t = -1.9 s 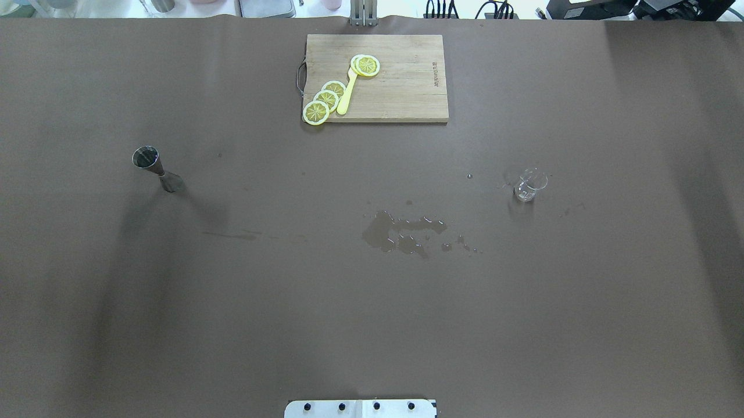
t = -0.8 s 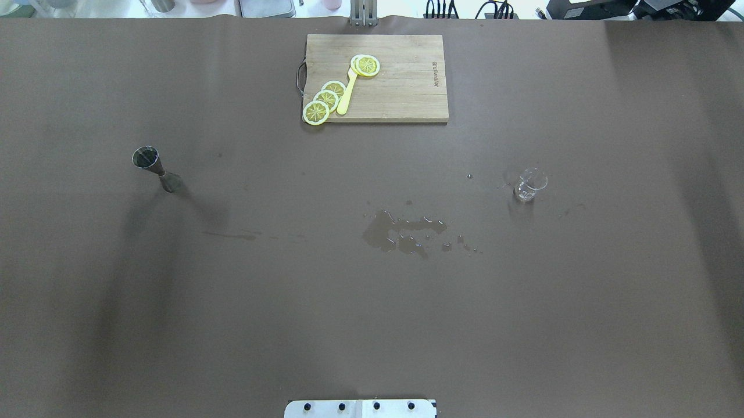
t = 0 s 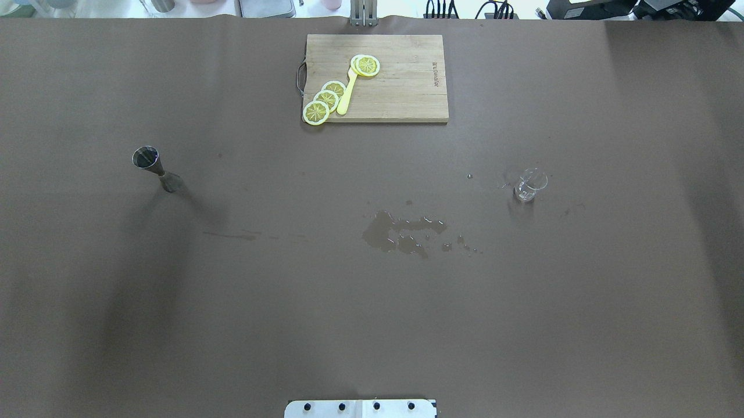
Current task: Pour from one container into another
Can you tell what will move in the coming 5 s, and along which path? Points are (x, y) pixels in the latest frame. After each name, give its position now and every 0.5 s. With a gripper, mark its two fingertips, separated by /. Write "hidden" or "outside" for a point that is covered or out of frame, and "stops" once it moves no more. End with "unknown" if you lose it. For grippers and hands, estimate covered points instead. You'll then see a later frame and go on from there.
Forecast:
robot's left gripper: outside outside outside outside outside outside/(22, 129) (47, 173)/(102, 159) (99, 192)/(153, 179) (106, 211)/(157, 201) (90, 214)/(142, 206) (86, 200)/(140, 193)
robot's right gripper: outside outside outside outside outside (707, 166)/(732, 141) (671, 164)/(684, 129) (661, 168)/(664, 128) (660, 177)/(657, 136) (657, 177)/(652, 137) (636, 176)/(636, 136)

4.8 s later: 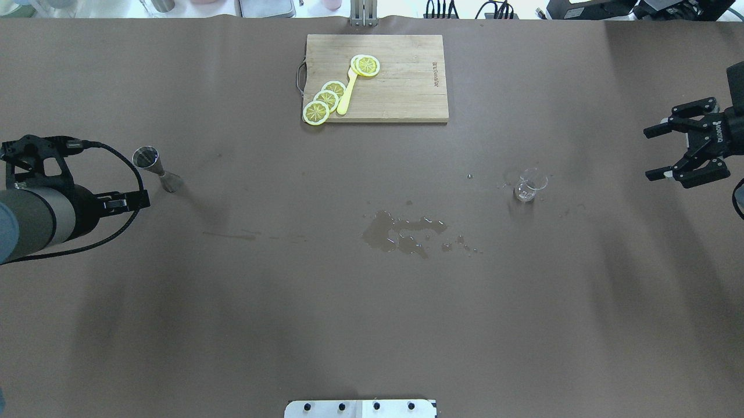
robot's left gripper: (88, 205)/(141, 199) (94, 204)/(145, 190) (104, 210)/(153, 195) (105, 209)/(152, 193) (114, 206)/(160, 190) (126, 198)/(170, 183) (134, 194)/(177, 180) (128, 184)/(173, 170) (137, 175)/(179, 162) (136, 171)/(178, 157) (136, 171)/(175, 157)
robot's right gripper: (646, 175)/(644, 136) (612, 186)/(613, 146) (594, 200)/(594, 162) (583, 207)/(582, 171) (568, 204)/(567, 170) (553, 204)/(553, 171) (543, 209)/(543, 175) (535, 211)/(536, 177) (530, 205)/(532, 172) stops

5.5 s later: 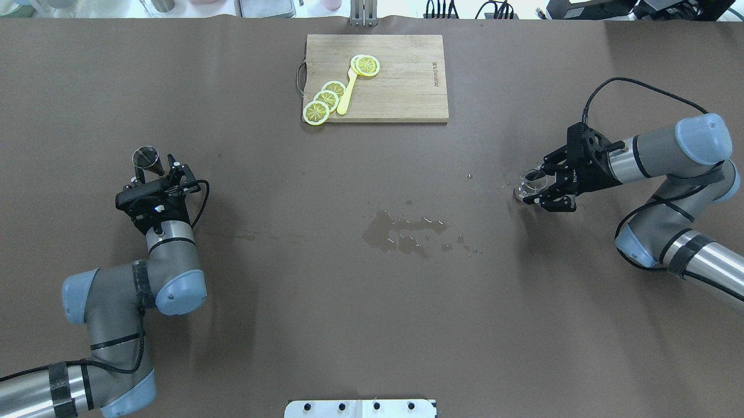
steel jigger: (158, 170) (153, 164) (146, 157) (159, 135) (184, 119) (230, 120) (261, 126) (283, 137) (296, 144) (311, 149) (326, 152)
small clear glass cup: (530, 186) (529, 186) (528, 185) (526, 163) (526, 138) (525, 110) (523, 113) (508, 118) (496, 119) (478, 118) (458, 117)
robot's left gripper: (140, 169)/(173, 158) (148, 160)/(160, 156) (138, 143)/(149, 140) (142, 127)/(153, 124) (179, 110)/(190, 109) (230, 112)/(240, 113) (258, 120)/(268, 123) (285, 131)/(294, 137) (301, 141)/(309, 147) (328, 145)/(336, 151) (336, 147)/(344, 154)
robot's right gripper: (524, 200)/(526, 178) (524, 199)/(525, 180) (522, 196)/(523, 177) (518, 177)/(521, 158) (515, 152)/(519, 132) (514, 126)/(520, 103) (519, 126)/(523, 101) (503, 140)/(503, 115) (492, 142)/(493, 118) (481, 138)/(483, 114) (463, 138)/(465, 113)

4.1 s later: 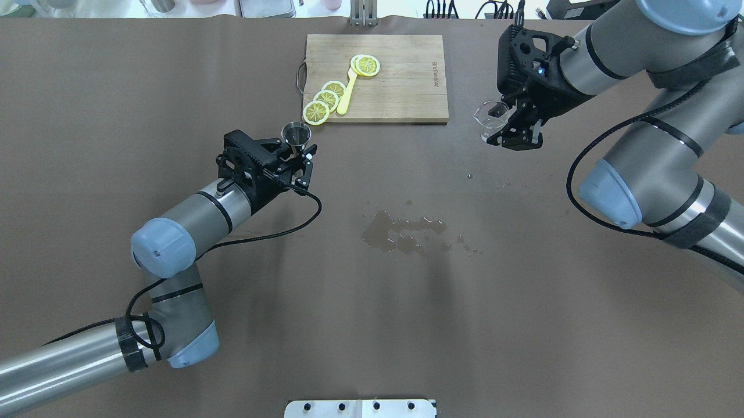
steel jigger: (300, 146) (315, 149) (330, 153) (346, 164) (362, 178) (377, 189) (392, 192) (406, 195) (419, 199) (425, 204) (425, 204)
small clear glass cup: (493, 118) (472, 117) (452, 116) (450, 130) (453, 147) (457, 162) (465, 173) (474, 184) (484, 194) (482, 193) hidden
robot's left gripper: (311, 142)/(319, 148) (331, 146)/(339, 153) (340, 148)/(348, 155) (364, 154)/(371, 161) (380, 179)/(387, 187) (390, 186)/(396, 194) (410, 192)/(417, 200) (425, 193)/(432, 201) (430, 194)/(436, 203) (435, 199)/(441, 208) (435, 199)/(441, 208)
robot's right gripper: (489, 141)/(490, 117) (478, 138)/(480, 113) (457, 139)/(459, 114) (443, 156)/(445, 130) (446, 177)/(447, 151) (468, 186)/(468, 159) (473, 188)/(473, 161) (484, 201)/(484, 173) (501, 217)/(500, 189) (504, 216)/(502, 187) (484, 206)/(484, 179)

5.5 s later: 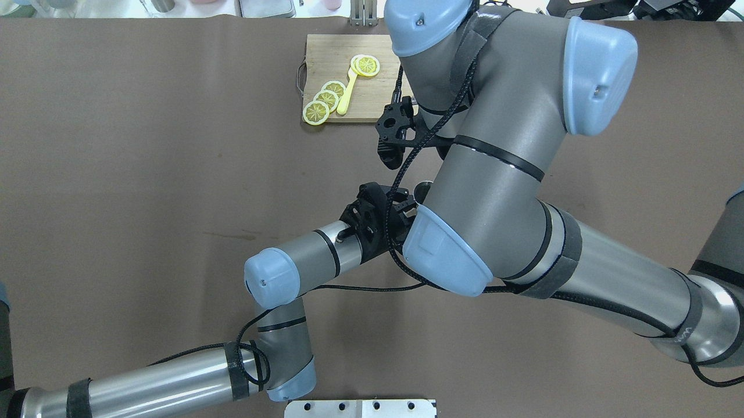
robot's right gripper: (486, 212)/(486, 186) (478, 209)/(479, 183) (480, 212)/(482, 187) (473, 209)/(476, 184) stops

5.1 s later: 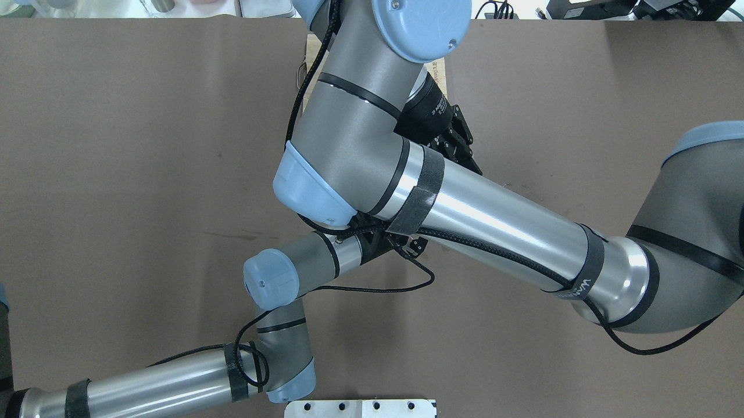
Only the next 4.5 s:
steel jigger: hidden hidden (415, 204) (383, 179) (342, 148) (304, 126) (270, 129) (237, 132) (203, 134) (171, 133)
small clear glass cup: hidden hidden hidden hidden hidden (557, 91) (553, 89) (549, 86) (549, 90) (560, 110)
robot's left gripper: (435, 199)/(441, 208) (434, 199)/(440, 208) (431, 198)/(437, 207) (408, 187)/(414, 196) (363, 138)/(370, 147) (314, 111)/(321, 120) (271, 111)/(278, 120) (236, 119)/(243, 128) (220, 121)/(228, 130) (184, 122)/(192, 129)
robot's right gripper: (471, 206)/(476, 182) (471, 199)/(476, 174) (495, 191)/(499, 165) (552, 174)/(550, 147) (561, 139)/(559, 113) (561, 116)/(558, 90) (543, 100)/(544, 75) (530, 96)/(535, 73) (539, 108)/(543, 87) (554, 127)/(557, 107)

